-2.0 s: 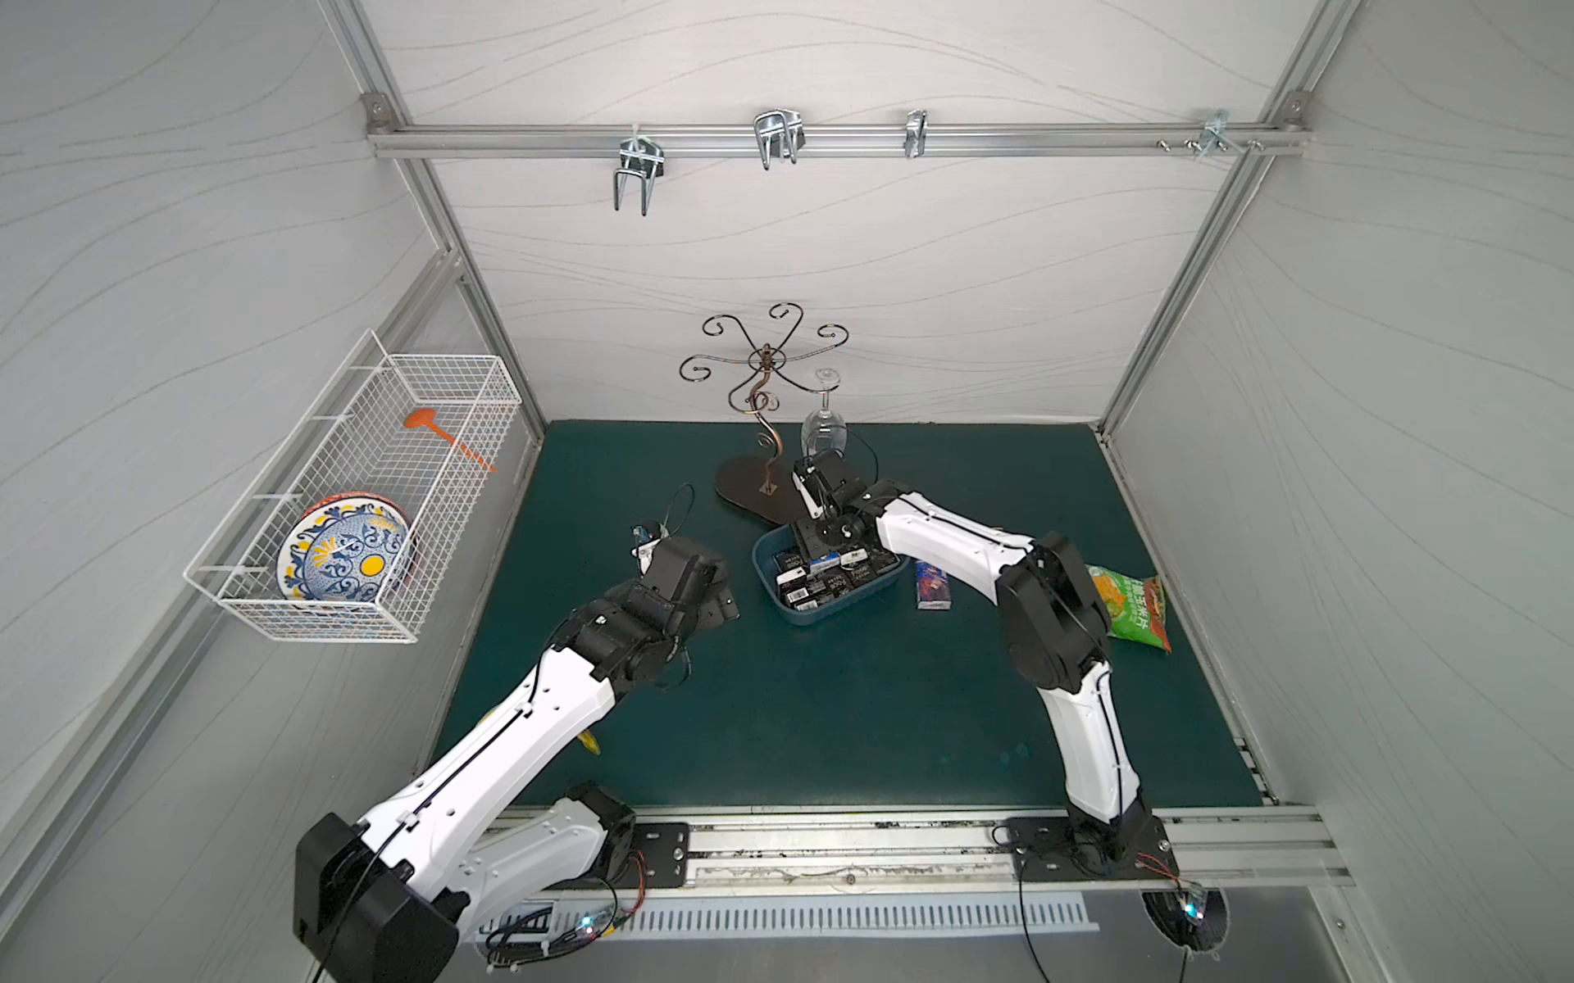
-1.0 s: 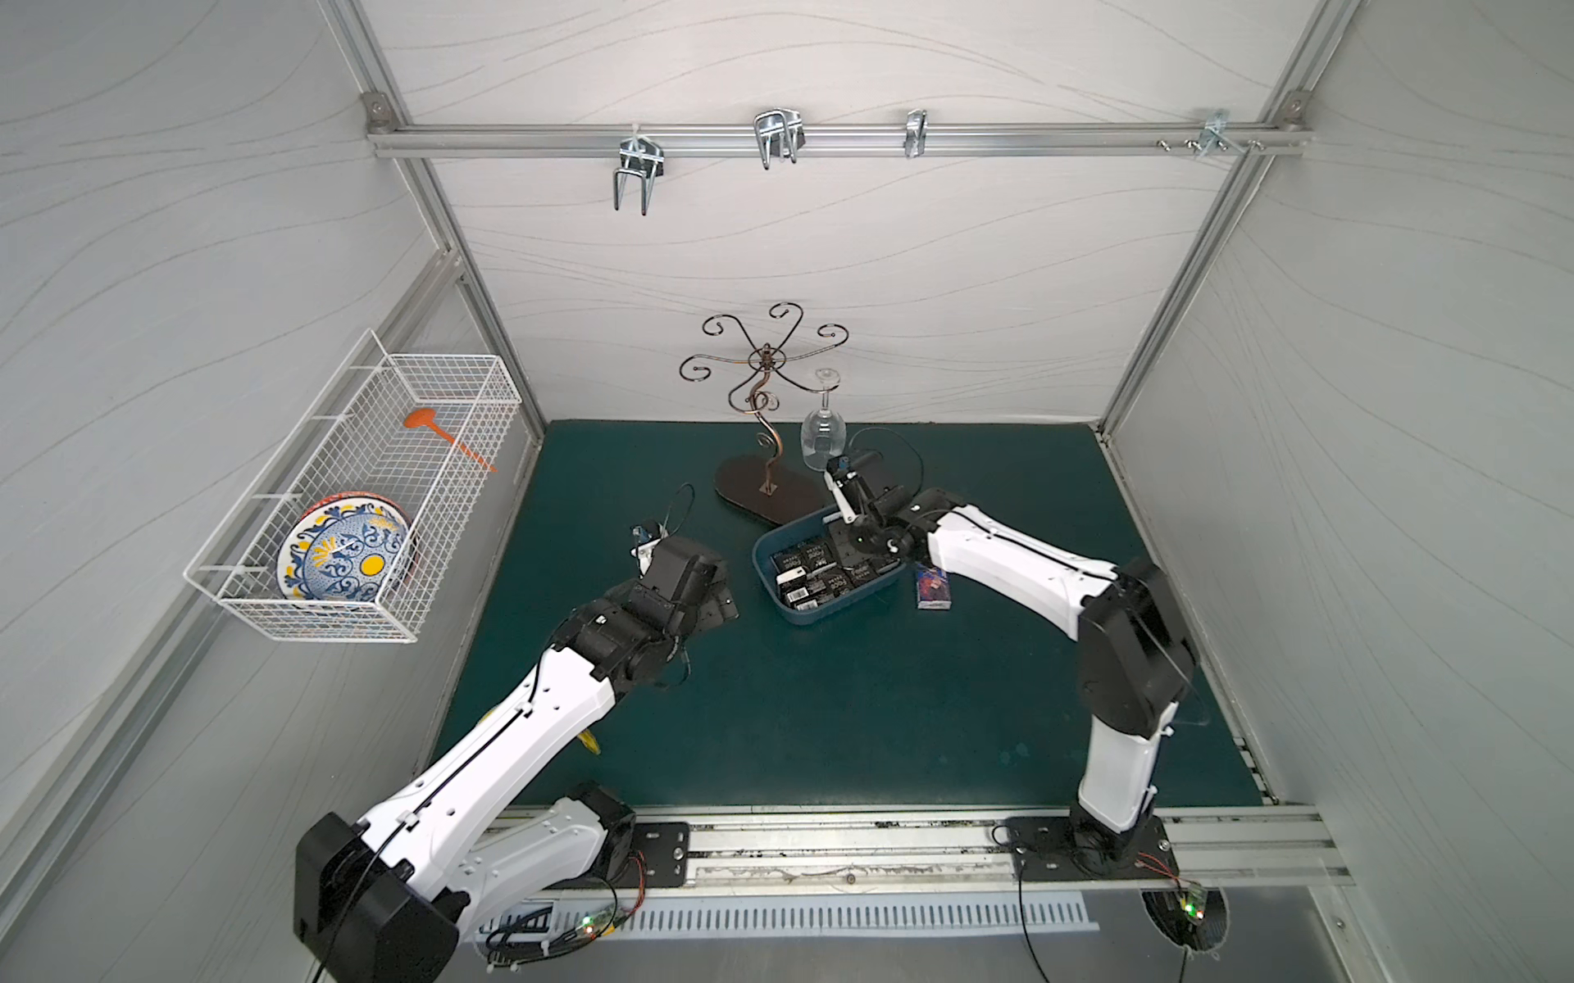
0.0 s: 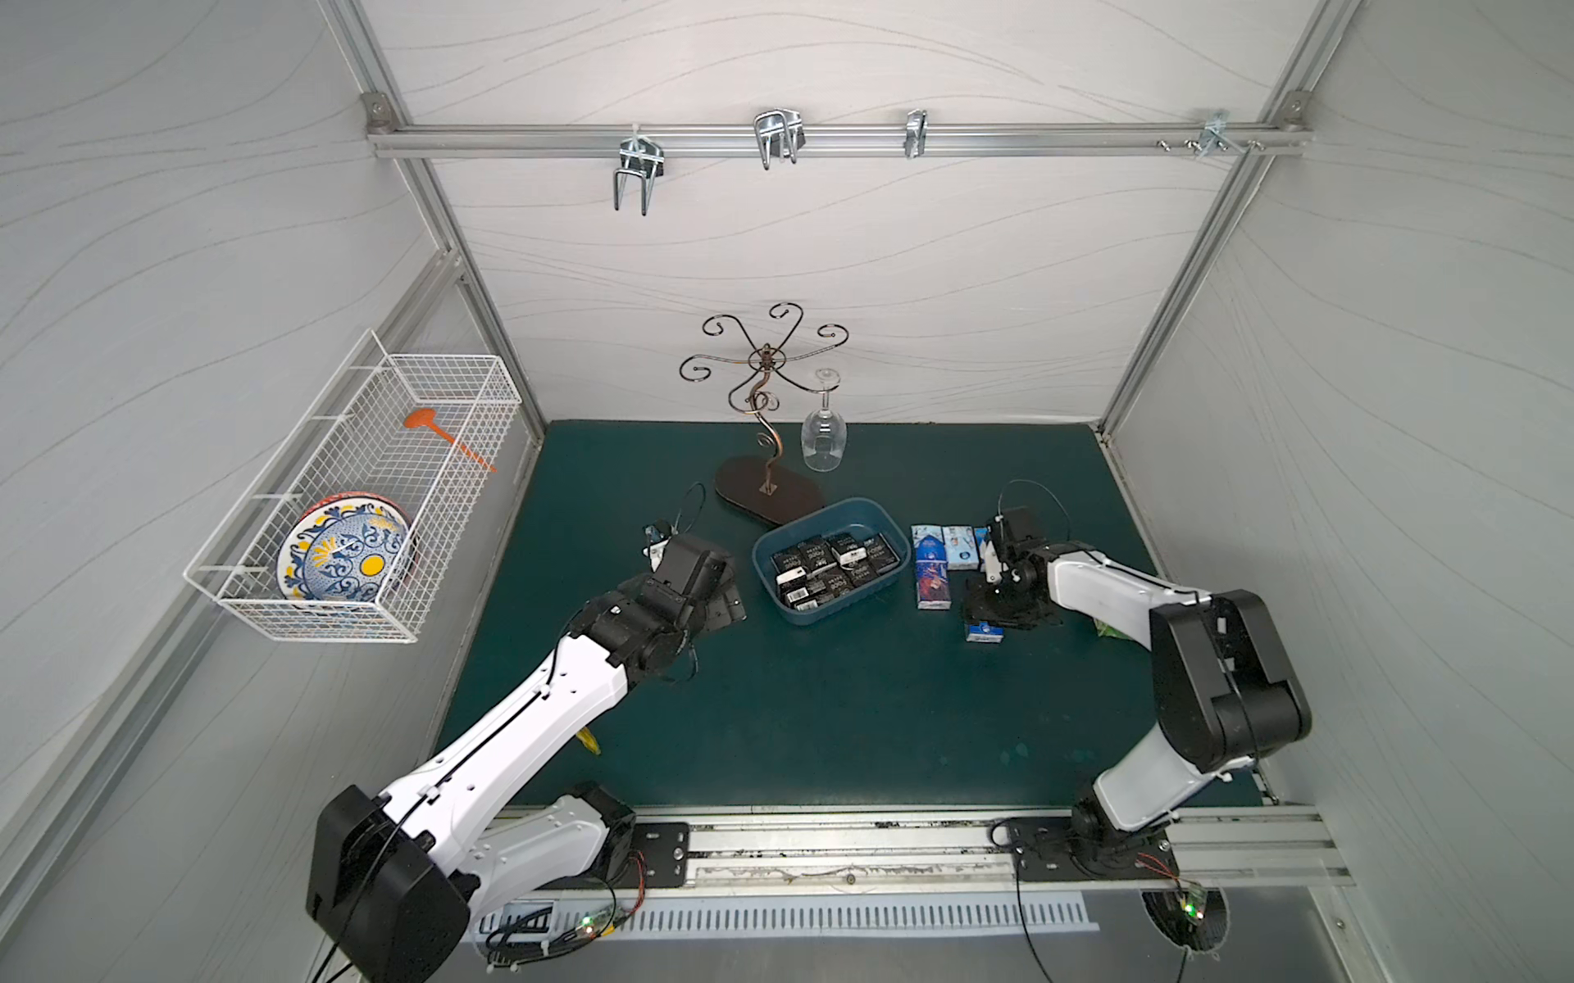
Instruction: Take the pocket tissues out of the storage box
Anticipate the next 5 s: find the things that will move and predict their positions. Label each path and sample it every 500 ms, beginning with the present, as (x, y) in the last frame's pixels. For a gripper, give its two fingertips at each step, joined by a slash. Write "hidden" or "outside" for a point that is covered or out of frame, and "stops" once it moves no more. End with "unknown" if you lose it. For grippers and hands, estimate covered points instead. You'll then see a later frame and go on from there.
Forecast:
blue and white tissue pack: (984, 619) (984, 619) (981, 617) (968, 600) (964, 589) (964, 586) (964, 585) (964, 585) hidden (964, 585) (964, 585)
right gripper: (969, 617)/(969, 592) (976, 609)/(976, 585) (976, 614)/(976, 590) (965, 593)/(968, 570) (959, 584)/(964, 560) (957, 581)/(964, 557) (954, 577)/(961, 553) (940, 564)/(943, 539) (814, 617)/(790, 592) (801, 606)/(779, 584) (806, 598)/(781, 578)

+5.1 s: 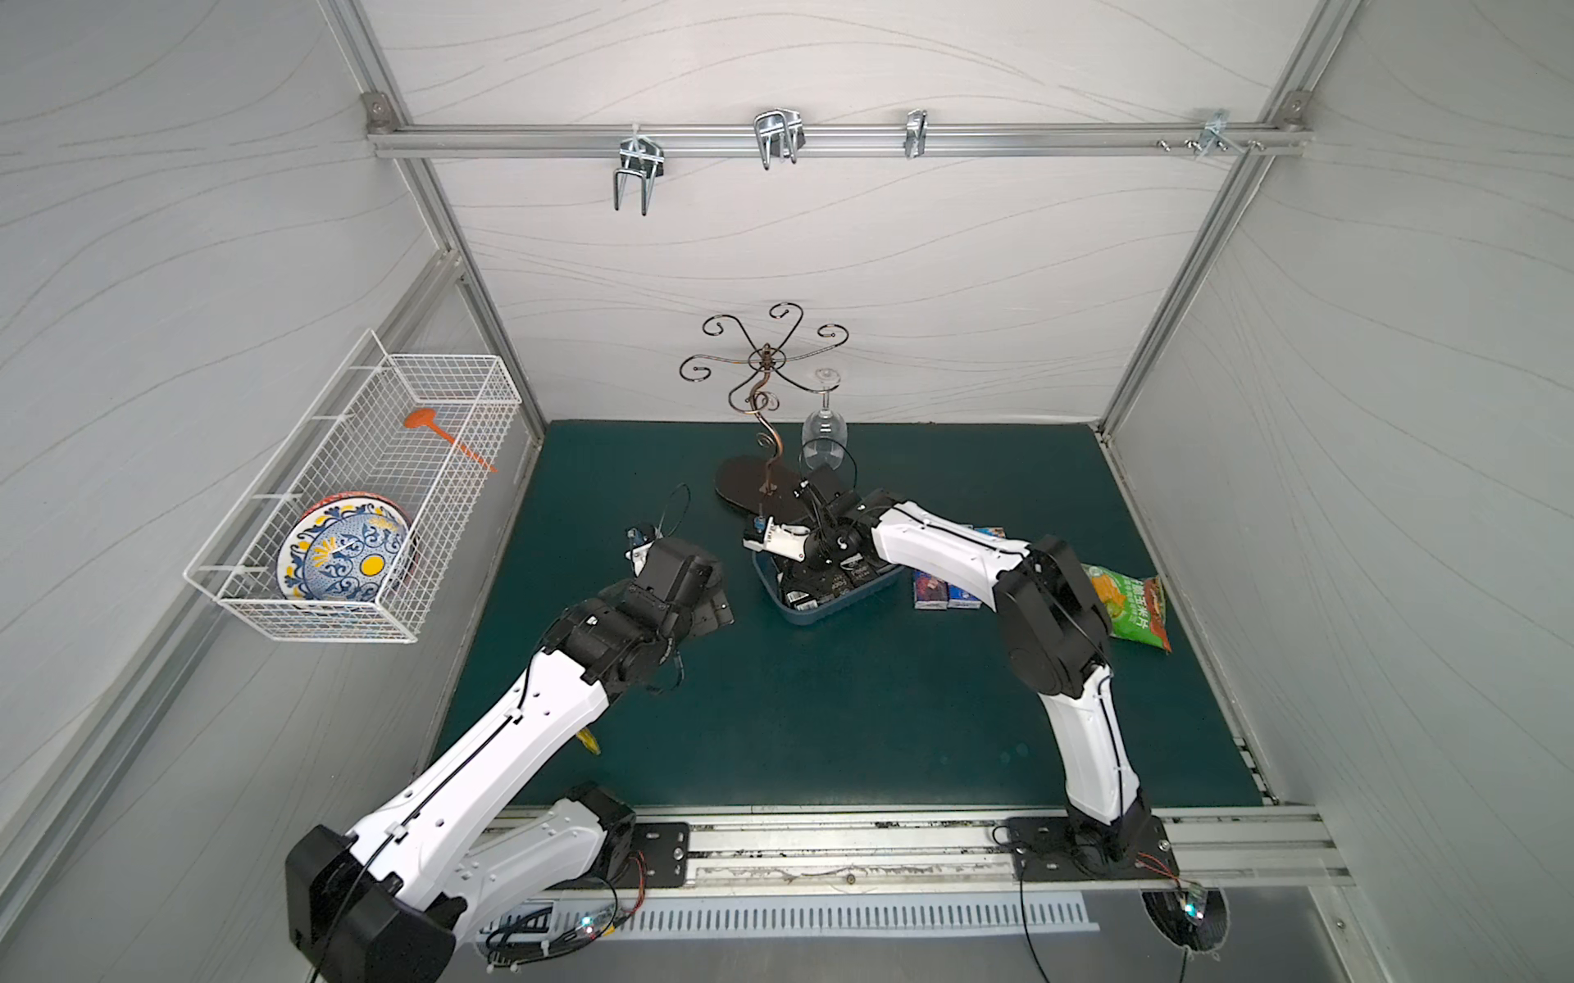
black tissue pack: hidden hidden (858, 573) (882, 616) (906, 673) (909, 671) (908, 671) (901, 663) (930, 643) (1015, 605) (1018, 616)
right gripper: (807, 597)/(782, 578) (817, 595)/(790, 578) (857, 588)/(835, 567) (897, 622)/(879, 600) (917, 662)/(909, 643) (928, 650)/(919, 629) (916, 674)/(908, 653) (911, 678)/(904, 656) (949, 656)/(942, 634) (1039, 615)/(1034, 593) (1038, 619)/(1033, 599)

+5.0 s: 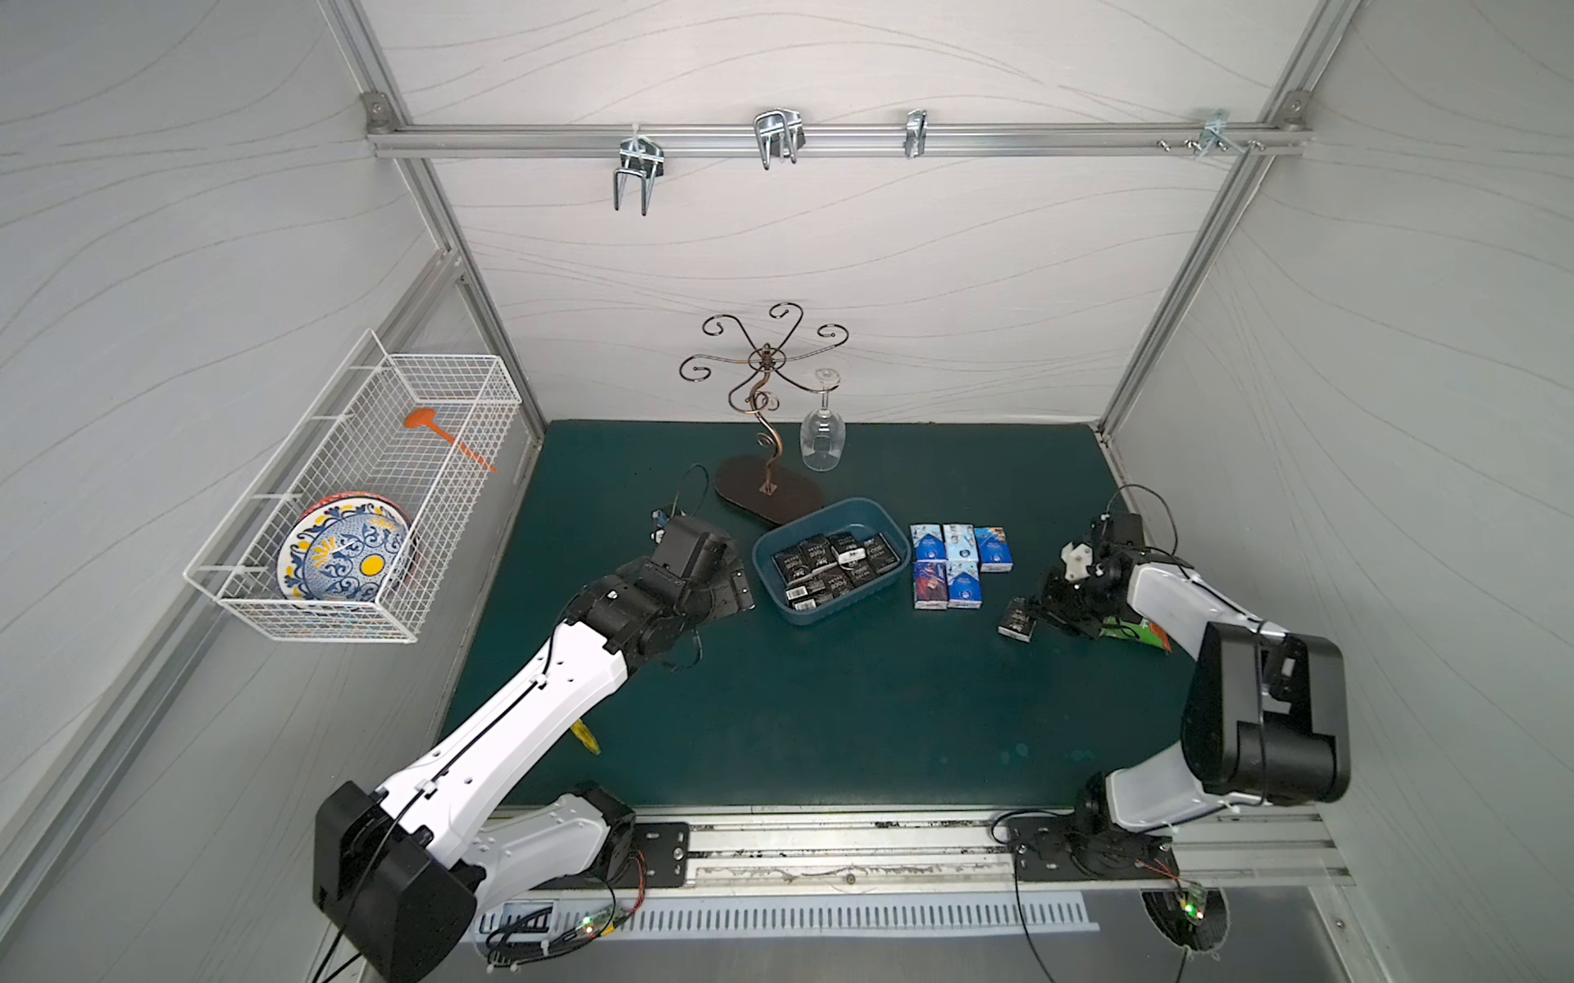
black tissue pack: (1018, 617) (1018, 619) (1014, 615) (1005, 603) (995, 589) stops
right gripper: (1038, 619)/(1033, 600) (1038, 617)/(1033, 597) (1031, 621)/(1029, 599) (1015, 608)/(1015, 584) (996, 590)/(998, 565) (984, 585)/(986, 561) (927, 576)/(922, 549) (876, 568)/(865, 541) (853, 572)/(839, 545) stops

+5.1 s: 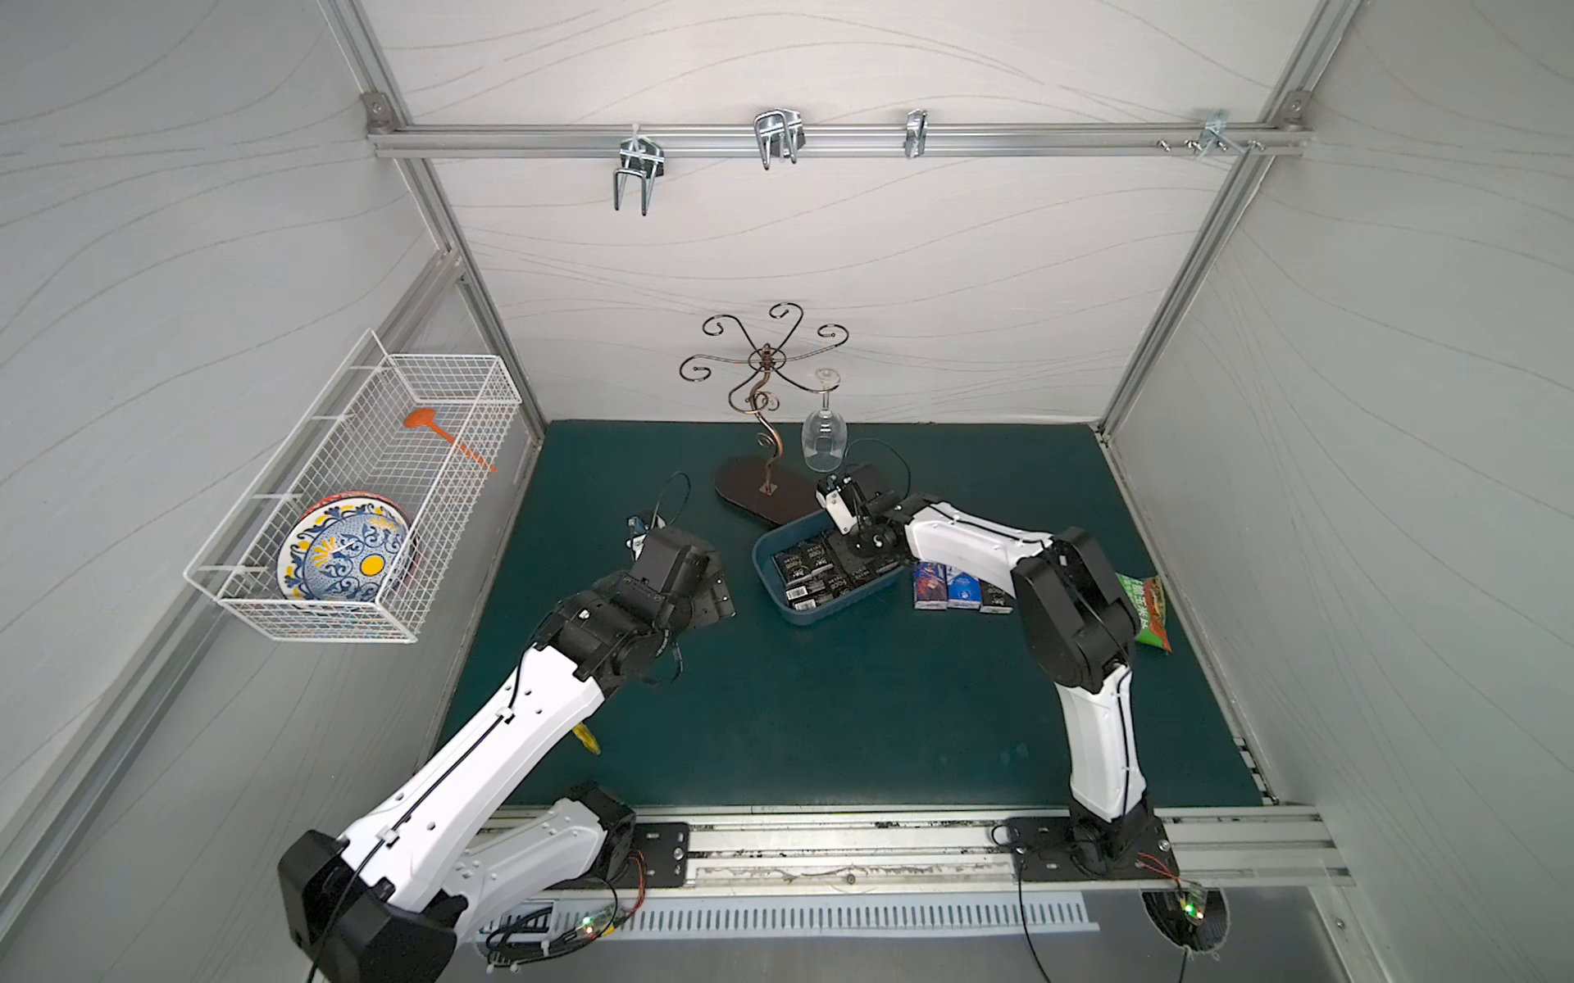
black tissue pack: (846, 548) (845, 548) (845, 545) (864, 544) (919, 603) (942, 645) (935, 654) (937, 653) (937, 648) (935, 633) (935, 626)
right gripper: (849, 570)/(834, 543) (847, 567)/(834, 542) (848, 563)/(836, 537) (867, 564)/(854, 534) (923, 627)/(908, 596) (940, 668)/(927, 636) (931, 670)/(922, 639) (943, 657)/(937, 632) (930, 658)/(925, 631) (930, 645)/(927, 618) (930, 637)/(927, 610)

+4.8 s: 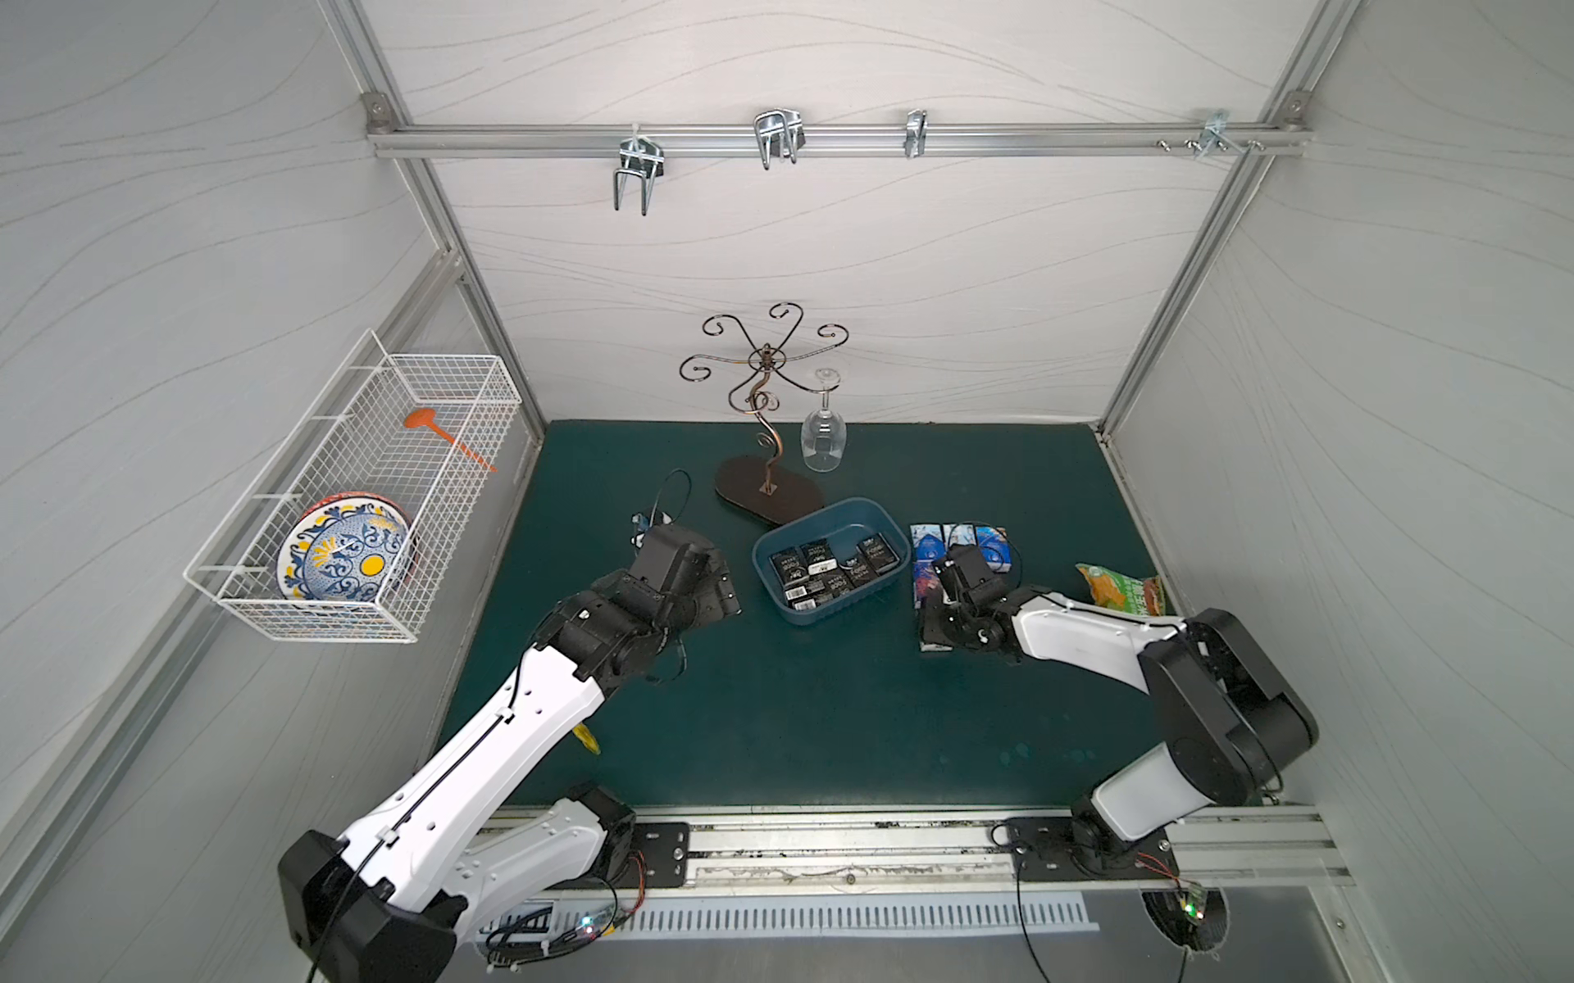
right gripper: (930, 639)/(927, 612) (930, 634)/(927, 607) (923, 631)/(921, 601) (866, 607)/(858, 573) (819, 587)/(804, 558) (812, 580)/(799, 550) (816, 576)/(803, 546) (825, 570)/(813, 541) (831, 553)/(818, 524) (828, 568)/(816, 539) (828, 574)/(816, 544)

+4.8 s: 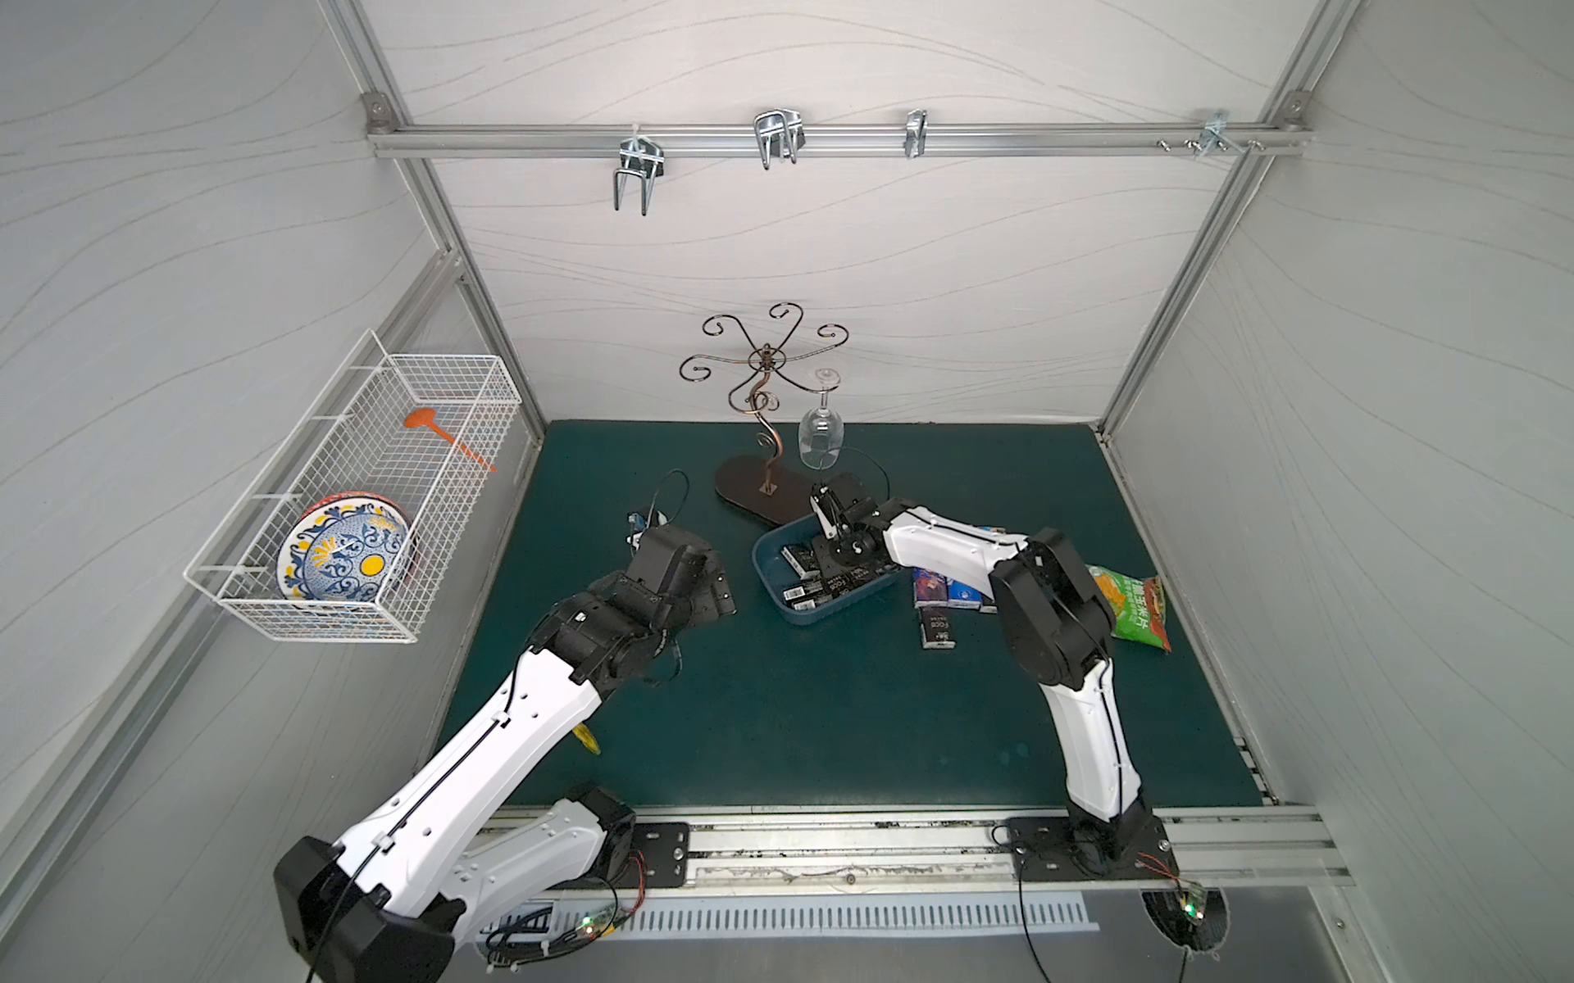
black tissue pack: (824, 560) (826, 550) (893, 639) (893, 681) (893, 686) (898, 682) (904, 679) (925, 671) (949, 662) (974, 653) (977, 650)
right gripper: (826, 578)/(814, 548) (831, 568)/(819, 538) (908, 681)/(890, 646) (913, 714)/(899, 680) (912, 703)/(908, 668) (907, 698)/(903, 664) (901, 694)/(899, 660) (922, 681)/(920, 649) (950, 666)/(948, 638) (978, 652)/(976, 626) (986, 655)/(983, 631)

